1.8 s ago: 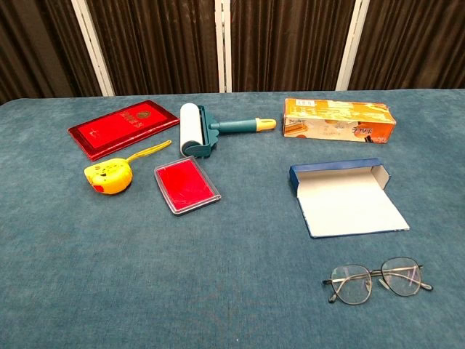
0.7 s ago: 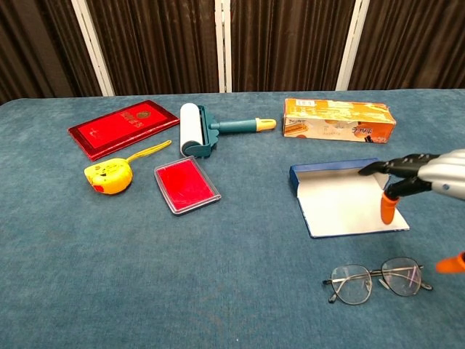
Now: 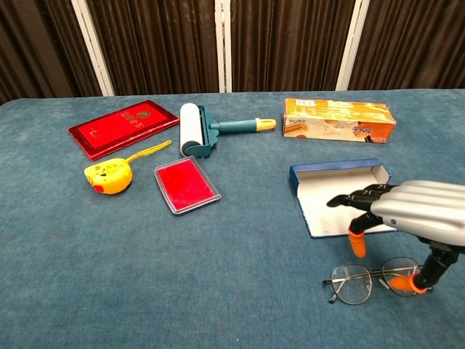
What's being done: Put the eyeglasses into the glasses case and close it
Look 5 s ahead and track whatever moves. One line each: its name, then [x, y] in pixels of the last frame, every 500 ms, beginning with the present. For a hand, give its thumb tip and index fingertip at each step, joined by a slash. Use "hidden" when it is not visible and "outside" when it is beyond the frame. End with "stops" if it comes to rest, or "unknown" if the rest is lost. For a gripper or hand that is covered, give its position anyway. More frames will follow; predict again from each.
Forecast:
thin-framed eyeglasses: [378, 280] [378, 280] [379, 262] [375, 232] [361, 185] [349, 178] [341, 185] [341, 185] [341, 183] stops
five-fingered robot hand: [390, 283]/[360, 256] [386, 289]/[365, 269] [384, 269]/[373, 254] [378, 236]/[375, 227] [362, 188]/[362, 183] [350, 179]/[340, 157] [348, 186]/[319, 132] [346, 189]/[314, 129] [341, 183]/[313, 124] [347, 178]/[316, 116] [379, 212]/[327, 142]

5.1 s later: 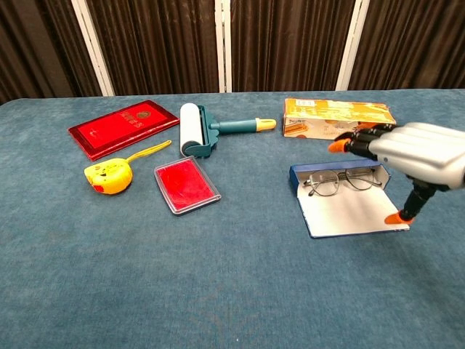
thin-framed eyeglasses: [342, 181] [342, 181] [342, 181] [342, 181] [339, 177] [335, 173] [335, 172] hidden [363, 237] [362, 247] hidden
blue glasses case: [346, 198] [346, 198] [346, 198] [346, 198] [342, 192] [337, 179] [336, 175] [341, 198] [366, 237] [364, 246] [361, 248]
five-fingered robot hand: [386, 220]/[329, 148] [376, 232]/[321, 162] [372, 235]/[317, 169] [368, 237]/[321, 183] [361, 228]/[329, 193] [351, 201]/[328, 182] [348, 200]/[337, 191] [358, 201]/[344, 189] [400, 222]/[381, 217] [389, 230]/[370, 225] [384, 236]/[332, 205]

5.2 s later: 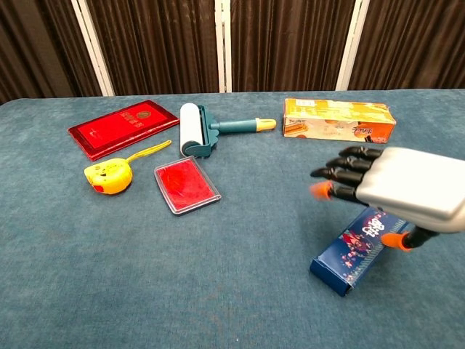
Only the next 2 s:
blue glasses case: [360, 248] [360, 248] [360, 247] [355, 245] [351, 244]
five-fingered robot hand: [382, 239]/[312, 191] [398, 253]/[310, 191] [392, 265]/[320, 223] [382, 258]/[322, 220] [393, 259]/[307, 198]

